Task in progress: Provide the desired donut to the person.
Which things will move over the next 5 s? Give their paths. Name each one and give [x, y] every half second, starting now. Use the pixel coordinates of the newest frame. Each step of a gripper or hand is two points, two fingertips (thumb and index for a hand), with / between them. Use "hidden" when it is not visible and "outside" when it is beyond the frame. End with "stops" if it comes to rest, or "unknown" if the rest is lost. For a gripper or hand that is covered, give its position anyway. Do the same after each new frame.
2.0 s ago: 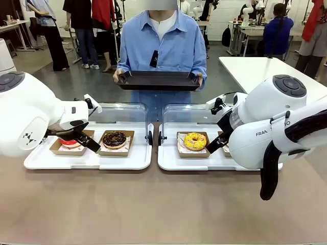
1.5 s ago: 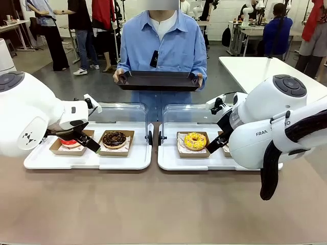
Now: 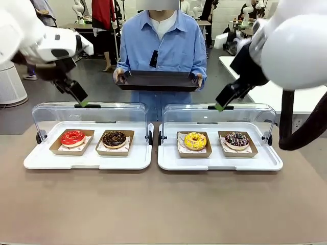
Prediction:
black serving tray: [158, 81] [157, 81] [157, 81] [157, 81] [157, 81] [156, 81] [156, 81] [155, 81] [154, 81] [153, 80] [151, 80]
hand on the right: [199, 85]/[194, 83] [199, 85]/[194, 83] [198, 86]/[194, 83] [198, 86]/[194, 83] [198, 86]/[194, 83] [198, 85]/[193, 83] [198, 86]/[193, 83] [197, 85]/[193, 87] [202, 71]/[203, 72] [198, 70]/[200, 75] [190, 82]/[189, 97]
robot's left gripper: [85, 105]/[67, 92] [83, 99]/[65, 85] [84, 100]/[65, 87] [68, 98]/[68, 89] [20, 101]/[36, 90] outside/[8, 96] outside outside stops
robot's right gripper: [239, 97]/[218, 109] [241, 93]/[219, 105] [241, 93]/[221, 105] [264, 92]/[256, 102] [296, 104]/[303, 114] [318, 108]/outside outside outside stops

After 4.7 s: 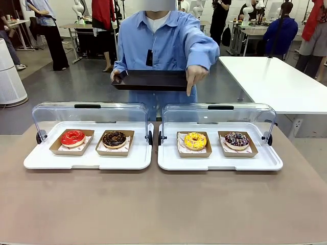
black serving tray: [153, 80] [150, 81] [146, 82] [147, 83] [147, 83] [150, 84] stops
hand on the left: [113, 81]/[118, 81] [110, 80]/[115, 81] [106, 83]/[111, 83] [106, 83]/[112, 83] [107, 83]/[112, 83] [110, 83]/[115, 83] stops
robot's right gripper: outside outside outside outside outside [274, 101]/[288, 114] [235, 130]/[244, 143] [223, 139]/[229, 154] [224, 140]/[230, 155] [221, 142]/[227, 157] [202, 144]/[206, 158]

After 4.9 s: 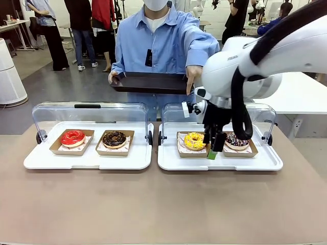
hand on the right: [189, 80]/[188, 95] [189, 80]/[188, 95] [189, 81]/[188, 95] [189, 81]/[188, 95] [189, 81]/[189, 95] [189, 81]/[189, 95] [189, 81]/[189, 96] [189, 81]/[189, 96] [189, 81]/[189, 96] [189, 80]/[189, 94] [193, 73]/[193, 83]
robot's right gripper: [206, 145]/[210, 159] [186, 144]/[190, 157] [181, 145]/[184, 159] [182, 144]/[184, 159] [182, 144]/[184, 159] [182, 145]/[183, 160] [183, 146]/[184, 161] [183, 148]/[183, 159] [182, 151]/[183, 159] [182, 155]/[182, 155] [183, 156]/[183, 156]

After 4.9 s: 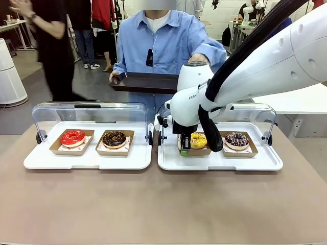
yellow donut in paper box: [195, 143] [193, 145] [197, 117] [198, 86] [198, 88] [198, 88] [198, 88] [198, 88] [194, 79] [186, 73] [187, 77]
black serving tray: [152, 83] [151, 85] [153, 85] [153, 82] [151, 84] [153, 89] [154, 93] stops
hand on the left: [111, 81]/[116, 82] [111, 83]/[116, 84] [111, 83]/[117, 84] [110, 80]/[116, 80] [103, 84]/[109, 83] [101, 90]/[107, 89] [100, 94]/[106, 94] stops
hand on the right: [192, 70]/[193, 82] [195, 86]/[190, 87] [195, 91]/[191, 91] [197, 85]/[192, 83] [202, 86]/[196, 85] [206, 91]/[200, 90] [208, 94]/[202, 95] stops
robot's right gripper: [183, 155]/[183, 155] [181, 157]/[181, 157] [183, 128]/[183, 128] [182, 96]/[182, 96] [182, 98]/[182, 98] [182, 98]/[182, 98] [182, 98]/[182, 98] [182, 98]/[182, 98] [178, 87]/[178, 87] [170, 78]/[170, 79] [173, 82]/[173, 82]

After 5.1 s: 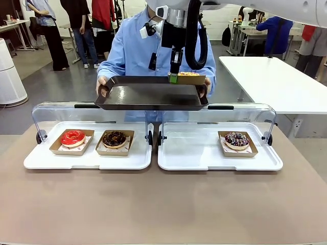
yellow donut in paper box: [188, 78] [187, 83] [186, 89] [185, 91] [183, 91] [183, 92] [183, 89] [183, 86] [183, 85] stops
black serving tray: [152, 93] [152, 93] [152, 93] [151, 93] [150, 92] [149, 94] [150, 91] [152, 87] [154, 86] stops
hand on the left: [98, 94]/[105, 94] [98, 94]/[105, 95] [99, 94]/[105, 95] [97, 94]/[104, 95] [96, 93]/[103, 94] [95, 95]/[102, 95] [97, 93]/[104, 93] [99, 89]/[106, 89] [107, 88]/[113, 87] [111, 88]/[116, 87] [112, 87]/[117, 86]
hand on the right: [207, 93]/[201, 95] [207, 94]/[202, 96] [207, 94]/[202, 95] [206, 93]/[201, 95] [205, 92]/[199, 94] [204, 93]/[198, 94] [204, 92]/[198, 91] [203, 90]/[198, 87] [201, 88]/[196, 86] [200, 87]/[195, 85] [200, 86]/[196, 84]
robot's right gripper: [173, 83]/[173, 83] [173, 88]/[173, 88] [174, 87]/[173, 92] [174, 87]/[172, 93] [175, 84]/[173, 93] [185, 81]/[185, 89] [234, 86]/[239, 97] [243, 102]/[248, 116] stops

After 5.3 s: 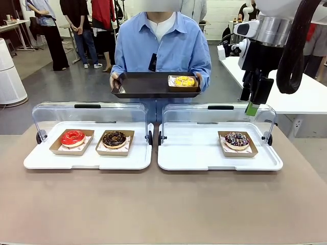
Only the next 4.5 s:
hand on the left: [112, 87]/[117, 86] [113, 88]/[118, 86] [113, 88]/[118, 86] [113, 88]/[118, 86] [113, 87]/[118, 86] [113, 87]/[118, 85] [95, 70]/[102, 85] [52, 77]/[52, 87] [54, 88]/[49, 102] [55, 89]/[54, 106]
hand on the right: [200, 86]/[196, 84] [200, 85]/[196, 84] [201, 85]/[196, 83] [201, 85]/[196, 83] [201, 84]/[196, 83] [201, 84]/[196, 82] [201, 82]/[196, 81] [198, 76]/[199, 79] [194, 69]/[200, 77] [191, 70]/[198, 77]
robot's right gripper: [244, 101]/[249, 115] [243, 103]/[254, 116] [285, 91]/[316, 107] [308, 98]/[326, 115] [301, 108]/[317, 125] stops

